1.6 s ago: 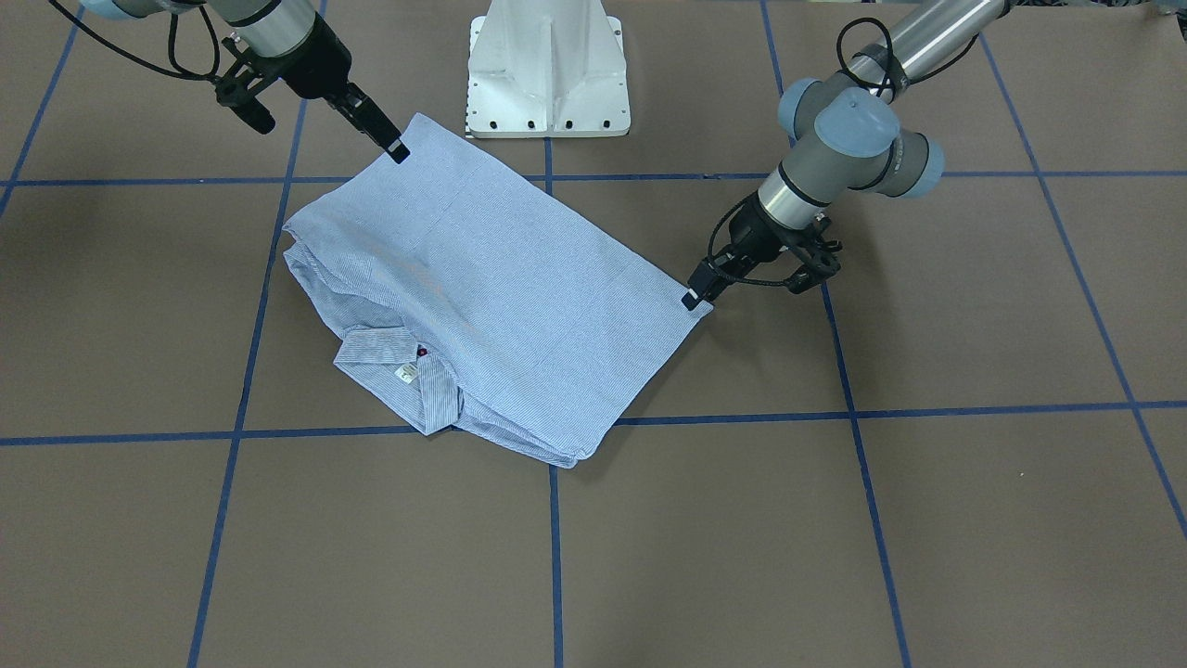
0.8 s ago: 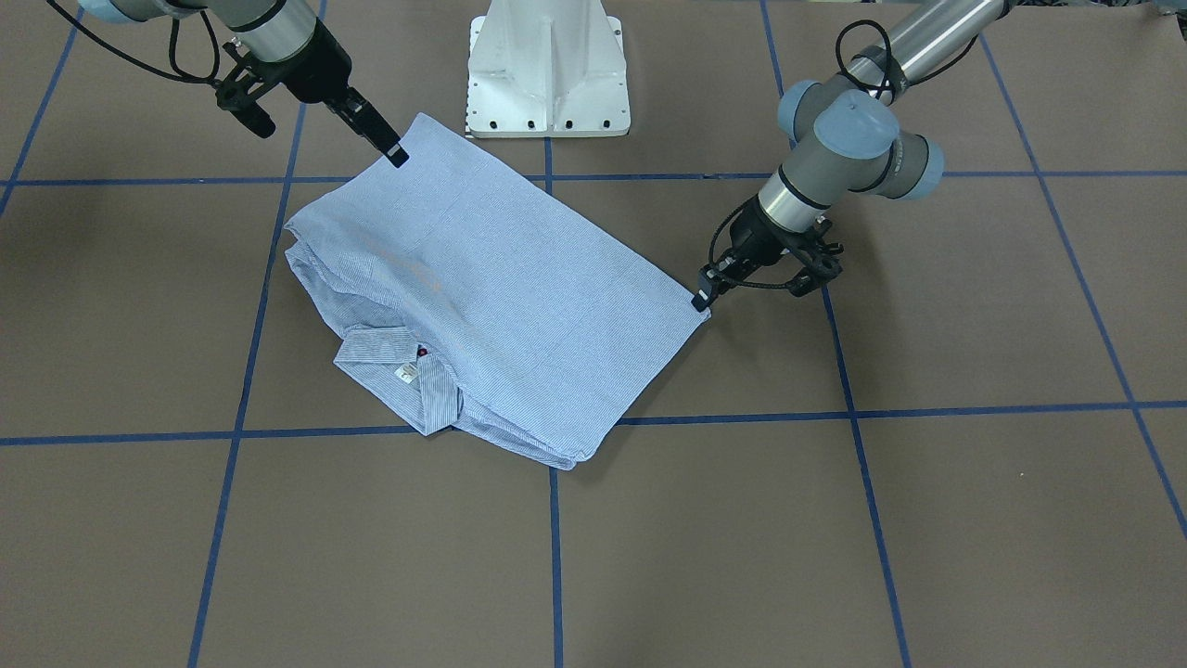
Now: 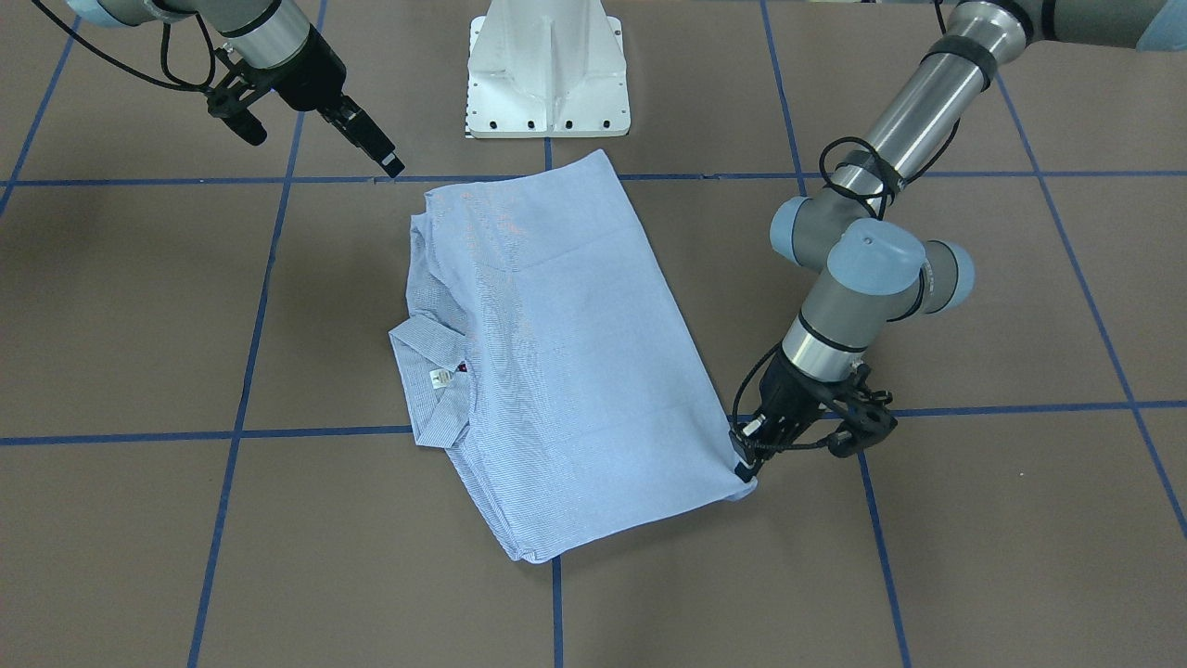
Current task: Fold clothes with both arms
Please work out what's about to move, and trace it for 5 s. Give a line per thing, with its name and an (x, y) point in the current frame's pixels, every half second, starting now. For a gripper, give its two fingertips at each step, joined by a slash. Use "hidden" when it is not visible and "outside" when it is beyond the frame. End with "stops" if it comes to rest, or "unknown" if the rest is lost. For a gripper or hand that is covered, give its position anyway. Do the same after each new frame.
light blue striped shirt: (560, 364) (570, 373) (579, 383) stops
robot's left gripper: (742, 475)/(742, 475) (759, 538)/(747, 543) (796, 507)/(771, 515) (808, 488)/(783, 495) stops
robot's right gripper: (399, 172)/(366, 144) (411, 186)/(378, 159) (450, 219)/(417, 196) (481, 217)/(448, 199) (492, 234)/(462, 215) (489, 238)/(459, 218) (487, 239)/(461, 221) (486, 240)/(461, 223) (485, 240)/(461, 223) (485, 238)/(462, 223) (477, 233)/(475, 231)

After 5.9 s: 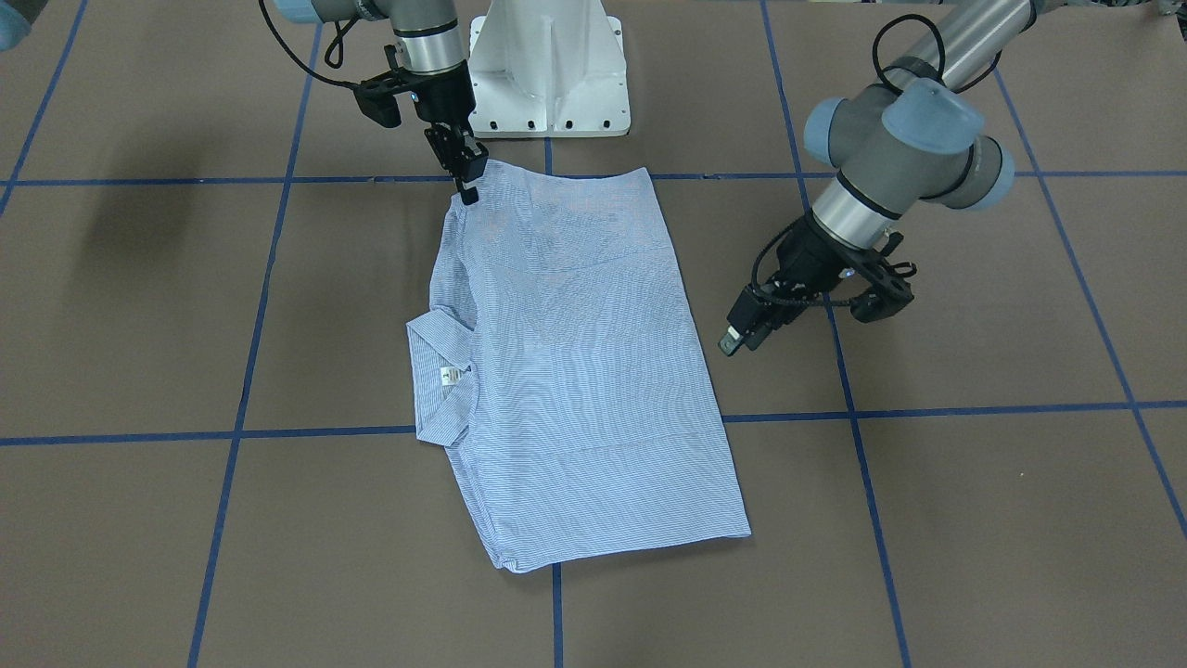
light blue striped shirt: (575, 369) (575, 369) (575, 369) (575, 369) (575, 369) (575, 369) (575, 369) (573, 359) (568, 325) (560, 267) (569, 296)
robot's left gripper: (746, 350)/(725, 355) (690, 220)/(672, 226) (659, 183)/(642, 190) (652, 176)/(636, 183) (649, 176)/(636, 182) (646, 178)/(636, 182) (645, 179)/(636, 182) (636, 174)/(635, 174) (624, 103)/(624, 103) (643, 75)/(643, 75) (676, 189)/(675, 190)
robot's right gripper: (471, 204)/(470, 203) (471, 203)/(470, 202) (472, 203)/(471, 202) (472, 202)/(472, 201) (472, 202)/(471, 201) (473, 201)/(472, 200) (473, 201)/(472, 201) (473, 201)/(472, 200) (456, 162)/(455, 161) (442, 135)/(441, 134) (456, 234)/(455, 233)

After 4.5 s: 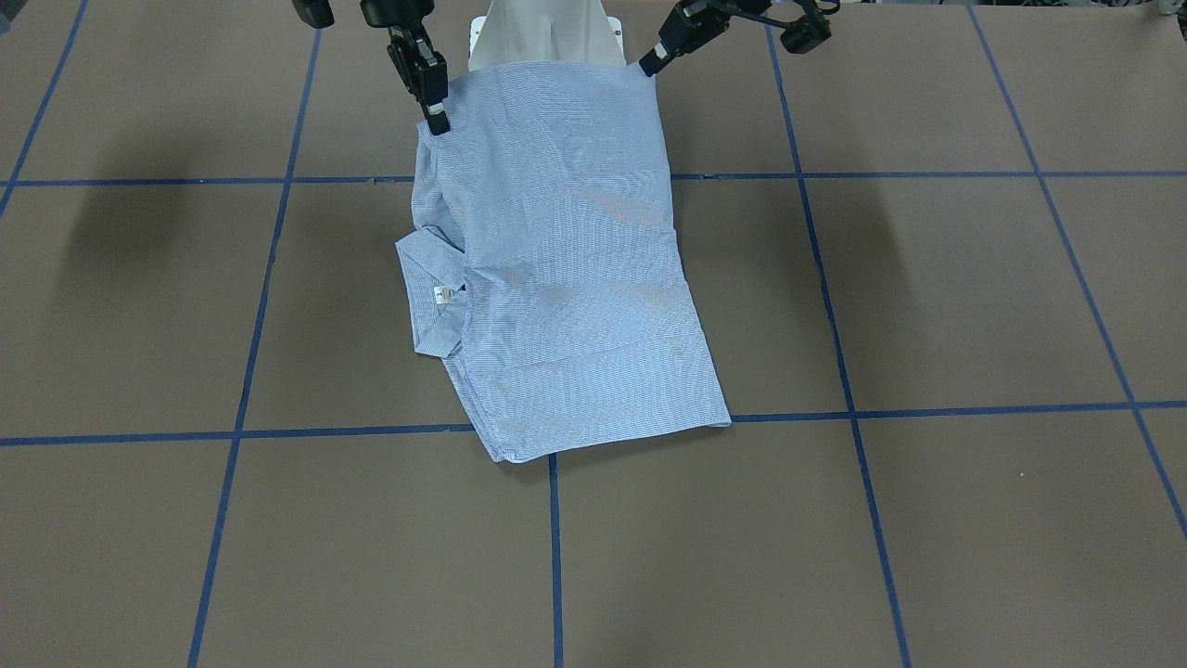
light blue striped shirt: (560, 265) (569, 297) (579, 329) (586, 357) (585, 370) (587, 382) stops
robot's left gripper: (644, 77)/(644, 77) (677, 192)/(676, 192) (696, 290)/(695, 291) (718, 362)/(717, 363) (728, 409)/(728, 409) (744, 435)/(742, 438) (800, 451)/(774, 471) (881, 449)/(845, 453) (1037, 426)/(988, 412) (1131, 378)/(1064, 347) outside/(1116, 339)
robot's right gripper: (443, 137)/(442, 136) (456, 236)/(455, 235) (476, 335)/(475, 334) (504, 412)/(503, 411) (517, 446)/(516, 445) (527, 488)/(510, 470) (506, 537)/(461, 487) (367, 541)/(310, 502) (139, 508)/(69, 490) outside outside

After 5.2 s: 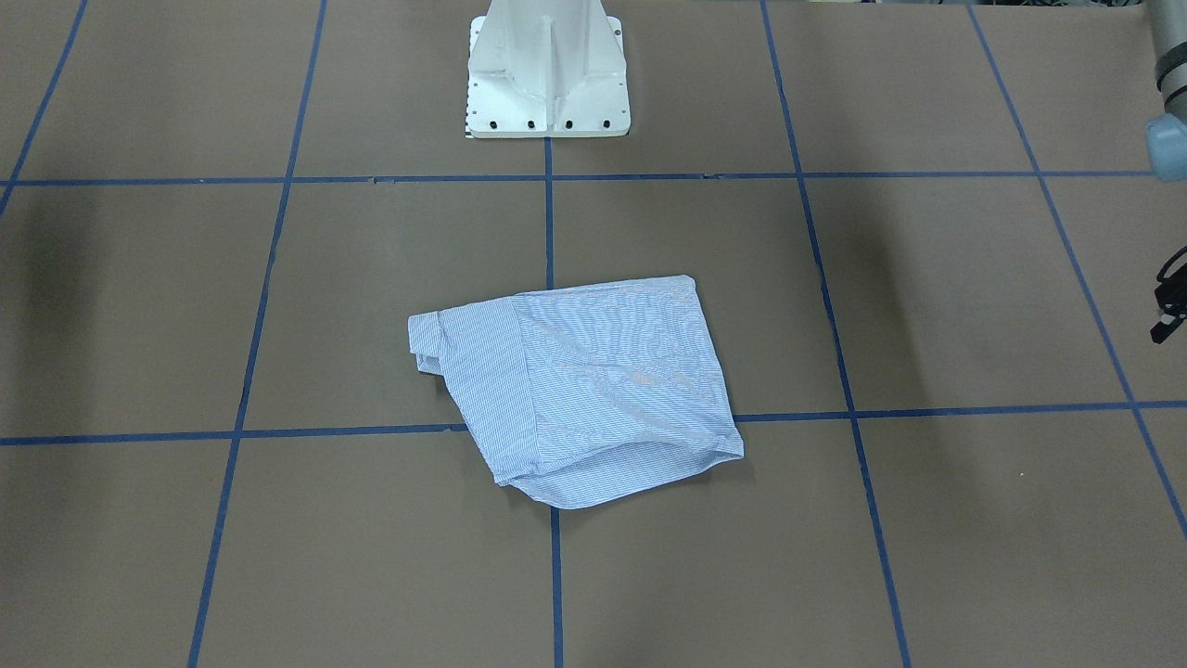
robot's left gripper: outside/(1152, 341) outside/(1181, 309) outside/(1179, 291) outside/(1175, 281) outside/(1174, 282) outside/(1174, 281) outside/(1172, 280) outside/(1172, 284) outside/(1177, 293) outside outside

